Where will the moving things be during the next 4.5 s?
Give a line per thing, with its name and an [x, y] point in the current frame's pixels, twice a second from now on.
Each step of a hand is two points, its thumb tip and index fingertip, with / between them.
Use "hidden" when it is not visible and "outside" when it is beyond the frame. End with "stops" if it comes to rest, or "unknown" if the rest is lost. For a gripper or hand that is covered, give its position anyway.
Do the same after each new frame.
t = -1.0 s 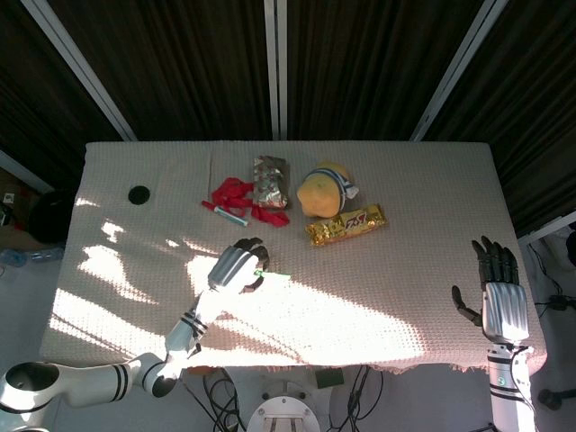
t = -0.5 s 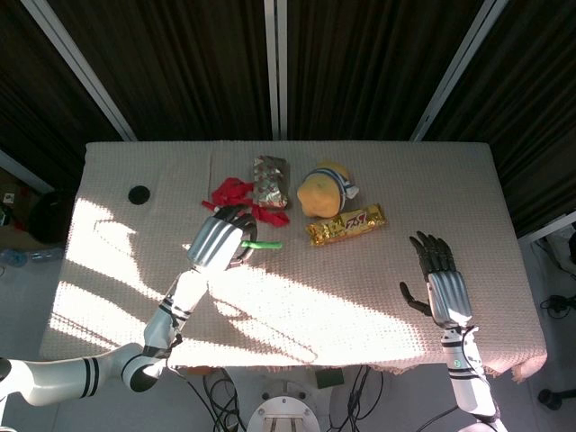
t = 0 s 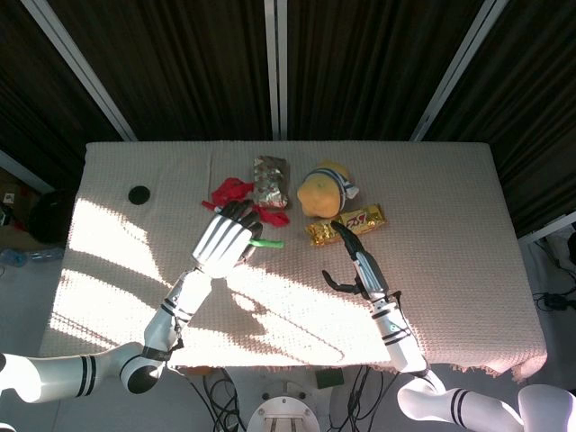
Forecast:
green marker cap: [278, 244] [281, 249] [282, 249] [280, 248] [278, 251] [277, 252] [278, 253] [280, 253] [288, 249] [294, 245]
right robot hand: [324, 271]/[331, 224] [288, 264]/[285, 231] [274, 263]/[269, 241] [283, 257]/[277, 242] [282, 254]/[276, 246] [281, 255]/[275, 248] [280, 255]/[275, 249] [282, 255]/[278, 249] [290, 251]/[287, 246] [297, 247]/[294, 242]

